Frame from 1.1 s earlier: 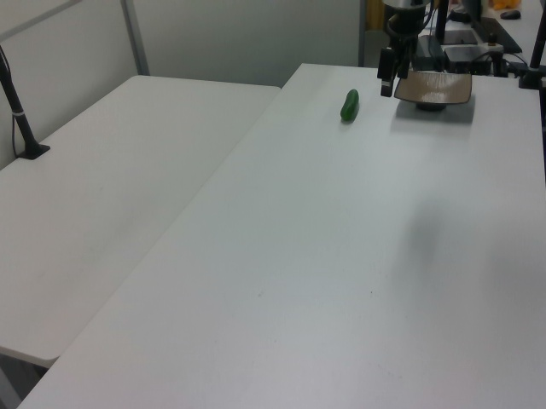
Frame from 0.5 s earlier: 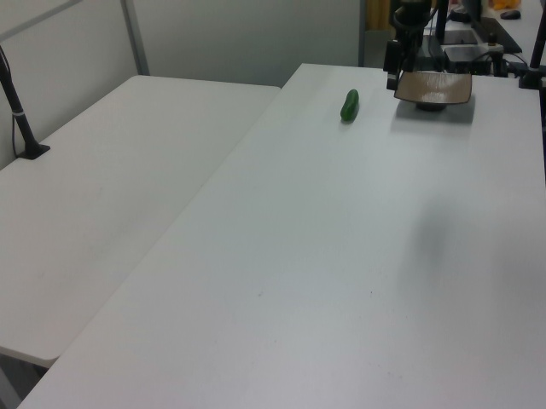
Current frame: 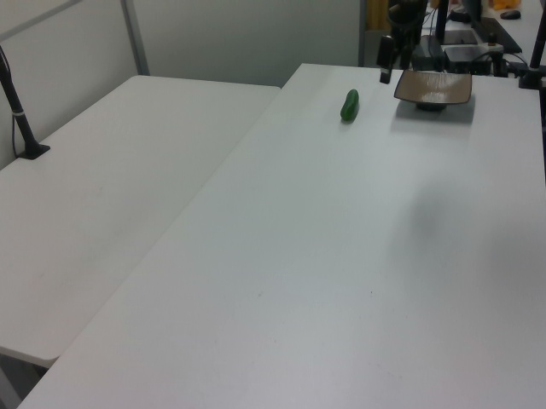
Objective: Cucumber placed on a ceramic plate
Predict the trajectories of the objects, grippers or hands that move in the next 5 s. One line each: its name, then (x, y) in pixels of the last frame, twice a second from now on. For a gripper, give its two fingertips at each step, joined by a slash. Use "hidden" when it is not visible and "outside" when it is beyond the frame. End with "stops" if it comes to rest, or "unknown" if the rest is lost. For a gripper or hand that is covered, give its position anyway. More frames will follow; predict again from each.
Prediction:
green cucumber: (350, 106) (350, 106) (350, 106) (350, 106) (350, 106) (350, 106) (349, 106) (348, 105) (356, 67) (391, 66) (425, 81)
gripper: (403, 68)/(385, 83) (387, 59)/(360, 66) (371, 59)/(341, 55) (371, 72)/(344, 64) (365, 94)/(339, 86) (362, 103)/(337, 96) (358, 108)/(337, 104) (353, 107)/(341, 106) (362, 67)/(350, 64) (402, 69)/(389, 71) (425, 75)/(406, 81)

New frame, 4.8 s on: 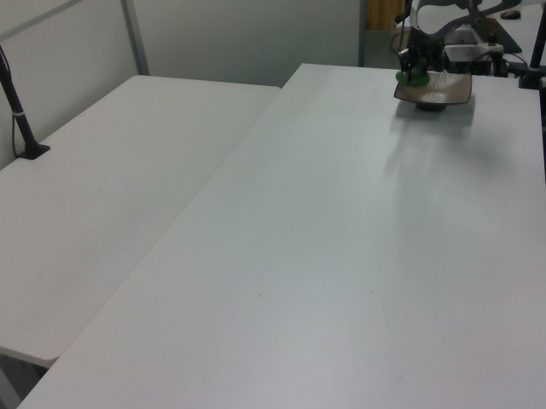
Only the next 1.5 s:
green cucumber: (413, 78) (450, 86) (448, 87) (445, 88)
gripper: (422, 75)/(408, 80) (428, 72)/(402, 80) (431, 58)/(406, 70) (414, 47)/(391, 59)

